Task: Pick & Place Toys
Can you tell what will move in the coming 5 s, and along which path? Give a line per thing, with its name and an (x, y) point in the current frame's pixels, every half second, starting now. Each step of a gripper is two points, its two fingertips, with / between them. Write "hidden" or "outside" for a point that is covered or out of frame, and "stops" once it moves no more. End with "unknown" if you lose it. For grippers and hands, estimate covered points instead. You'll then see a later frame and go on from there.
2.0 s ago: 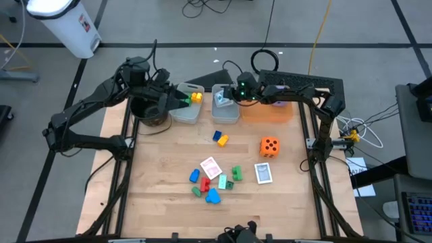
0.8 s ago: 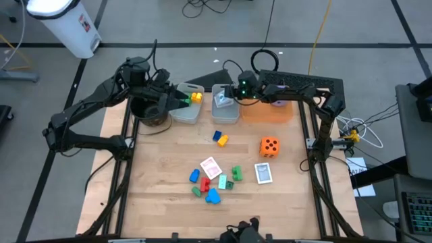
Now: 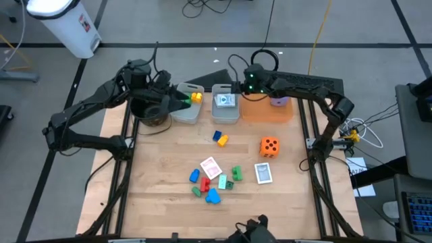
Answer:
robot's left gripper: (189, 98)/(191, 106) (192, 86)/(193, 91) (193, 93)/(193, 101) (196, 121)/(193, 135) (194, 146)/(194, 161) (183, 162)/(192, 174) (188, 168)/(201, 176) (186, 173)/(200, 180) (184, 169)/(199, 176) (185, 172)/(196, 177) (186, 173)/(195, 177)
robot's right gripper: (231, 88)/(236, 88) (225, 72)/(228, 72) (216, 94)/(217, 90) (233, 130)/(234, 122) (241, 147)/(243, 140) (241, 147)/(244, 139) (247, 152)/(249, 145) (247, 154)/(249, 147) stops

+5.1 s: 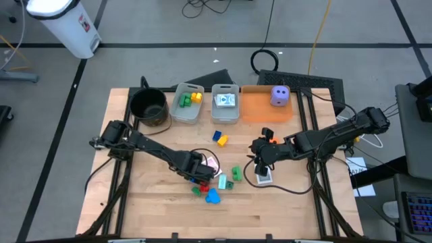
blue toy block: (195, 176) hidden hidden hidden (220, 123) (224, 119) stops
robot's left gripper: (187, 173)/(194, 177) (187, 173)/(193, 176) (186, 164)/(192, 167) (204, 137)/(208, 140) (218, 121)/(221, 126) (222, 117)/(224, 122) (223, 118)/(224, 123) (223, 118)/(224, 123) (223, 119)/(225, 124) stops
robot's right gripper: (248, 155)/(249, 148) (248, 155)/(249, 148) (243, 155)/(245, 148) (241, 139)/(240, 132) (236, 131)/(235, 123) (225, 128)/(224, 119) (223, 128)/(222, 120) (223, 126)/(222, 122) (223, 126)/(222, 122) (222, 127)/(222, 123) (223, 130)/(222, 126)

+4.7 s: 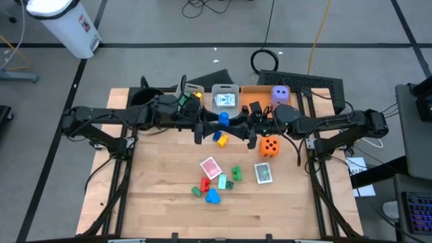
blue toy block: (223, 121) (224, 124) (224, 128) (224, 132) (223, 142) (223, 135) (221, 131) (221, 130) (221, 129) (221, 128) (218, 124)
robot's left gripper: (223, 118)/(225, 126) (223, 117)/(223, 126) (212, 109)/(212, 117) (212, 121)/(212, 128) (221, 126)/(220, 134) (221, 126)/(221, 134) (222, 126)/(222, 134) (223, 128)/(224, 135) (224, 128)/(224, 133) (224, 129)/(224, 133) (222, 124)/(222, 128)
robot's right gripper: (223, 127)/(222, 123) (223, 131)/(222, 127) (225, 134)/(224, 131) (226, 138)/(225, 135) (226, 146)/(225, 144) (226, 140)/(224, 137) (223, 135)/(223, 132) (223, 136)/(223, 133) (223, 136)/(223, 134) (223, 137)/(223, 133) (225, 132)/(224, 126)

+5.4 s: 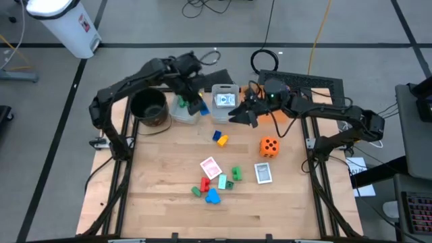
blue toy block: (203, 108) (189, 93) (184, 89) stops
robot's left gripper: (204, 104)/(205, 108) (182, 83)/(186, 85) (183, 86)/(188, 87) (183, 90)/(188, 91) (182, 89)/(187, 90) (183, 89)/(187, 90) (182, 88)/(187, 90) (181, 87)/(188, 90) (185, 74)/(192, 77) (183, 52)/(188, 55) (164, 86)/(165, 90)
robot's right gripper: (229, 120)/(228, 115) (229, 113)/(230, 108) (230, 113)/(232, 108) (230, 114)/(232, 108) (230, 115)/(233, 110) (230, 113)/(233, 108) (230, 113)/(233, 108) (231, 117)/(234, 113) (231, 114)/(232, 110) (234, 108)/(234, 104) (235, 107)/(235, 103)

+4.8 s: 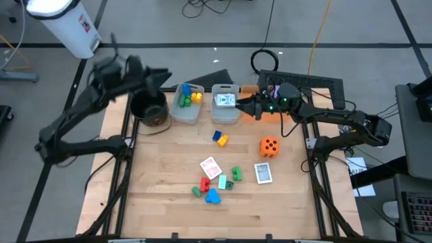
robot's left gripper: (169, 69)/(172, 73) (166, 98)/(168, 103) (170, 105)/(172, 109) (170, 104)/(172, 108) (170, 104)/(172, 108) (170, 104)/(172, 108) (170, 104)/(172, 108) (170, 104)/(172, 108) (170, 104)/(172, 108) (170, 101)/(171, 104) (173, 99)/(173, 102)
robot's right gripper: (235, 106)/(236, 102) (233, 110)/(234, 106) (232, 109)/(234, 106) (232, 110)/(234, 106) (233, 115)/(233, 111) (233, 116)/(233, 110) (236, 116)/(235, 107) (238, 126)/(239, 115) (257, 139)/(258, 129) (262, 141)/(263, 131) (265, 139)/(268, 128)

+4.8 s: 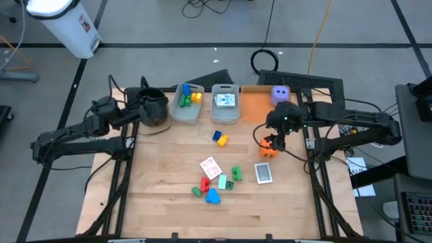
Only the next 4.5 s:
robot's left gripper: (169, 98)/(170, 100) (184, 103)/(183, 106) (194, 110)/(192, 114) stops
robot's right gripper: (264, 139)/(266, 128) (271, 140)/(273, 129) (274, 144)/(276, 128) (274, 151)/(276, 134) (271, 153)/(273, 137) (270, 154)/(271, 138) (269, 152)/(270, 136) (270, 154)/(272, 138) (269, 153)/(271, 138) (264, 145)/(268, 132)

